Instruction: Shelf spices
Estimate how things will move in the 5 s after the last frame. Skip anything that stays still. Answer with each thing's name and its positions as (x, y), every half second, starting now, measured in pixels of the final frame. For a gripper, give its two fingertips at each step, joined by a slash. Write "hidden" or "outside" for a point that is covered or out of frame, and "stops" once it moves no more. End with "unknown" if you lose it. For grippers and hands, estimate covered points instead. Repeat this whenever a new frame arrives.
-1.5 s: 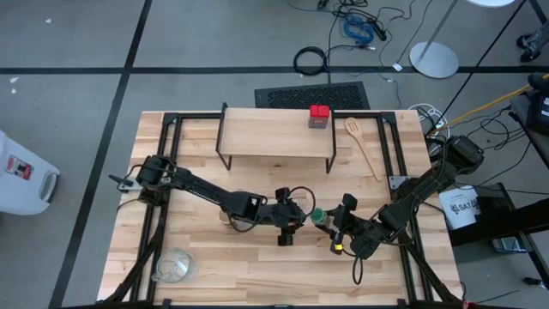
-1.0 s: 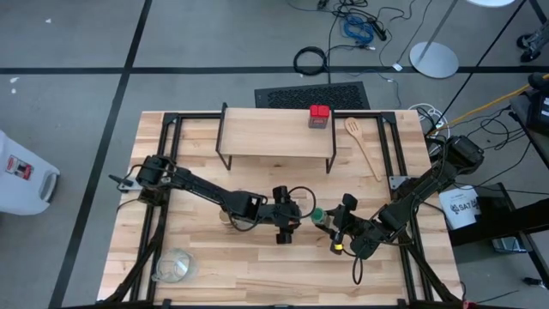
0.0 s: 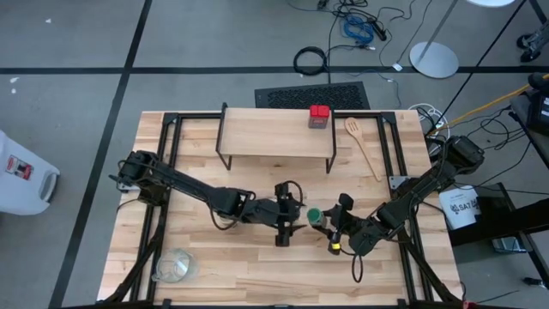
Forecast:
green-lidded spice jar: (317, 218) (316, 218) (315, 218) (315, 218) (315, 218) (314, 219) (312, 213) (308, 210) stops
robot's left gripper: (306, 206)/(307, 225) (313, 205)/(312, 224) (316, 206)/(314, 225) (316, 206)/(314, 224) (318, 207)/(316, 225) (317, 209)/(316, 222) (315, 206)/(314, 219) (312, 200)/(312, 212) (311, 202)/(311, 214) stops
robot's right gripper: (313, 225)/(317, 214) (313, 225)/(316, 214) (312, 224)/(315, 213) (312, 225)/(315, 213) (311, 224)/(314, 213) (311, 225)/(314, 213) (315, 230)/(318, 212) (324, 236)/(325, 218) stops

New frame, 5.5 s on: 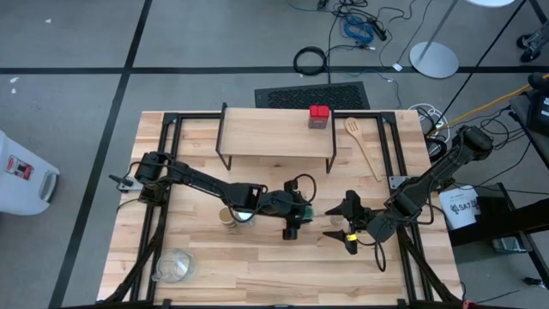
robot's left gripper: (312, 205)/(312, 220) (312, 205)/(312, 220) (315, 204)/(313, 220) (315, 205)/(312, 223) (317, 206)/(314, 223) (316, 207)/(314, 220) (314, 207)/(313, 220) (314, 208)/(313, 221) (313, 208)/(312, 221) (304, 192)/(305, 208) (295, 160)/(297, 173)
robot's right gripper: (324, 232)/(326, 214) (324, 232)/(326, 214) (324, 233)/(326, 215) (325, 233)/(326, 214) (325, 233)/(327, 214) (325, 233)/(327, 214) (325, 233)/(327, 214) (325, 233)/(327, 214) (324, 232)/(326, 214) (320, 209)/(323, 190) (323, 136)/(330, 116)

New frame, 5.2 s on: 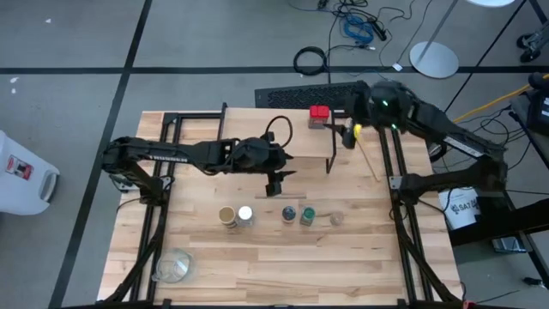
red-lidded spice container: (318, 117) (318, 117) (318, 117) (318, 117) (318, 118) (323, 124) (332, 136) (339, 158) (343, 185) (336, 206) (328, 209)
robot's left gripper: (293, 158)/(295, 171) (292, 159)/(294, 172) (292, 159)/(294, 172) (291, 159)/(293, 172) (291, 159)/(293, 172) (291, 159)/(293, 172) (291, 159)/(293, 172) (291, 160)/(293, 174) (282, 164)/(284, 178) stops
robot's right gripper: (324, 124)/(329, 105) (317, 119)/(320, 103) (317, 120)/(318, 104) (318, 124)/(319, 109) (319, 123)/(320, 114) (321, 125)/(322, 116) (332, 137)/(332, 127) (340, 162)/(338, 152) (346, 189)/(342, 178) (335, 210)/(334, 200) (327, 212)/(327, 201)

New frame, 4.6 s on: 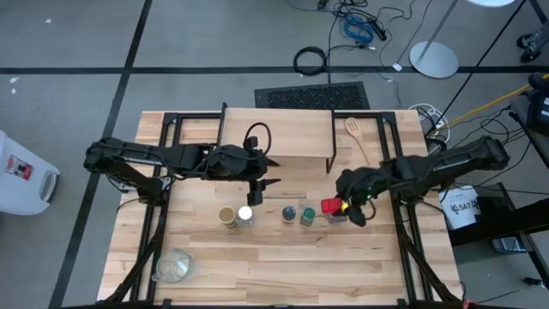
red-lidded spice container: (334, 210) (327, 209) (321, 211) (318, 212) stops
robot's left gripper: (279, 165)/(280, 179) (279, 164)/(281, 179) (279, 164)/(281, 178) (279, 164)/(281, 178) (279, 164)/(281, 178) (279, 164)/(281, 178) (267, 175)/(269, 188) (259, 195)/(262, 208) (263, 204)/(266, 218) (261, 215)/(265, 229) (272, 217)/(275, 231)
robot's right gripper: (333, 214)/(333, 203) (325, 212)/(326, 202) (319, 215)/(320, 204) (318, 216)/(319, 206) (316, 217)/(317, 206) (317, 219)/(317, 205) (318, 213)/(318, 199) (327, 224)/(326, 211) (324, 224)/(324, 212) (320, 213)/(321, 200) (320, 214)/(322, 201)

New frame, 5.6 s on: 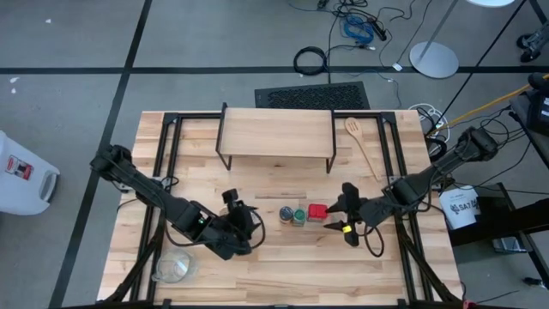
robot's left gripper: (259, 208)/(262, 222) (228, 206)/(234, 217) (216, 220)/(223, 240) (216, 218)/(226, 238) (219, 209)/(232, 227) (220, 206)/(231, 225) (223, 206)/(232, 226) stops

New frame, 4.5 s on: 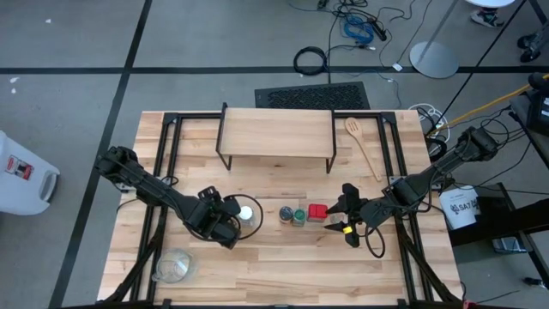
robot's left gripper: (223, 203)/(232, 222) (225, 204)/(233, 224) (224, 204)/(231, 224) (226, 206)/(231, 222) (227, 206)/(232, 223) (228, 202)/(233, 221) (229, 203)/(234, 220) (229, 201)/(232, 217) (226, 199)/(228, 216) (231, 195)/(235, 212) (247, 165)/(251, 182)
robot's right gripper: (326, 226)/(326, 213) (326, 226)/(326, 213) (326, 226)/(326, 214) (326, 226)/(326, 213) (326, 226)/(326, 213) (326, 226)/(326, 213) (326, 226)/(326, 213) (326, 226)/(326, 213) (326, 226)/(326, 213) (326, 225)/(325, 212) (318, 207)/(320, 194)

